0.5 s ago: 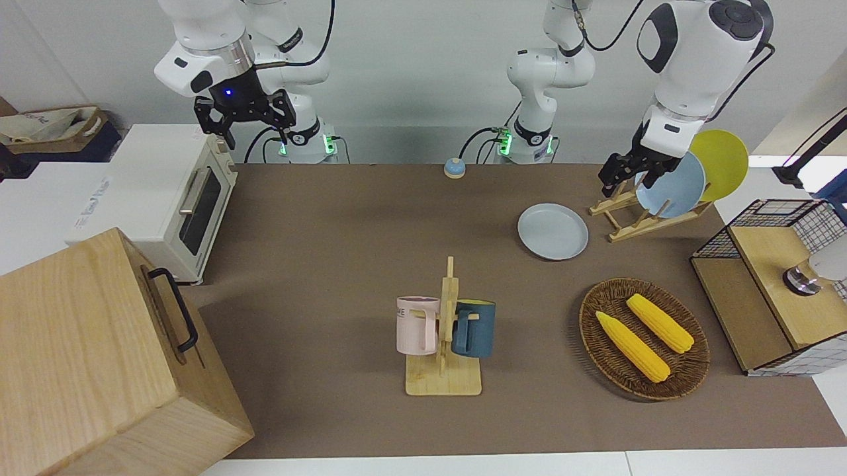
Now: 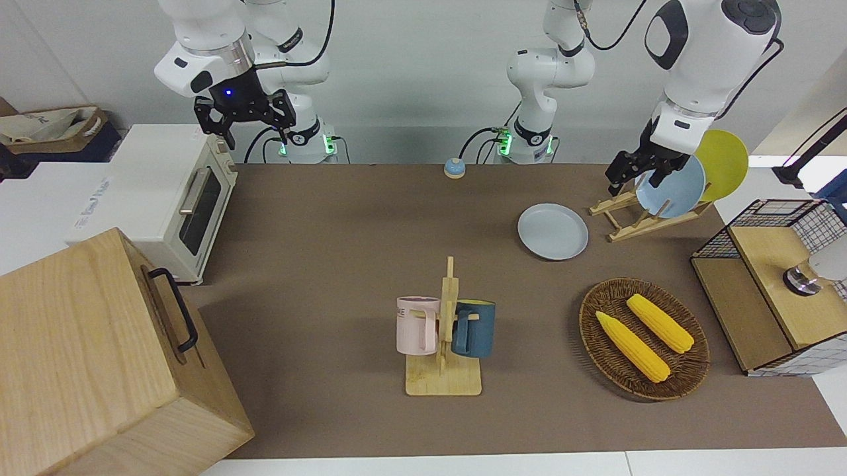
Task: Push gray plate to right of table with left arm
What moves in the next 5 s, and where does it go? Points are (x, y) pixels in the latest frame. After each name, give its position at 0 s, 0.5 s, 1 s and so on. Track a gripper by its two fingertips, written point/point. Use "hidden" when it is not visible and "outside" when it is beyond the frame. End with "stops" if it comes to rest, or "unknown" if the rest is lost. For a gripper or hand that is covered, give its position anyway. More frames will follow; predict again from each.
right gripper: (611, 193)/(652, 186) (612, 194)/(652, 188) (613, 196)/(652, 189) (602, 208)/(638, 201) (590, 219)/(623, 212) (574, 224)/(605, 218) (570, 226)/(600, 221) (573, 226)/(599, 223) (577, 228)/(592, 224) (581, 229)/(585, 226) (581, 229)/(585, 226)

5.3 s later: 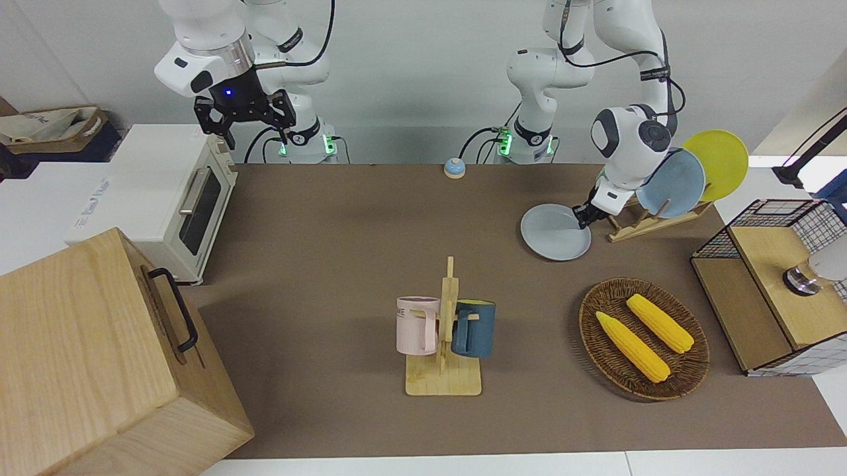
gray plate: (556, 231) (536, 236) (500, 242) (463, 247) (427, 251) (398, 251) (374, 251) (365, 251) (357, 250) stops
right gripper: (581, 229)/(585, 226) (561, 231)/(565, 230) (525, 234)/(529, 233) (488, 237)/(492, 236) (451, 239)/(455, 239) (421, 239)/(425, 238) (397, 238)/(403, 236) (387, 240)/(401, 233) (377, 242)/(399, 230) (401, 236)/(430, 223) (430, 229)/(466, 215)

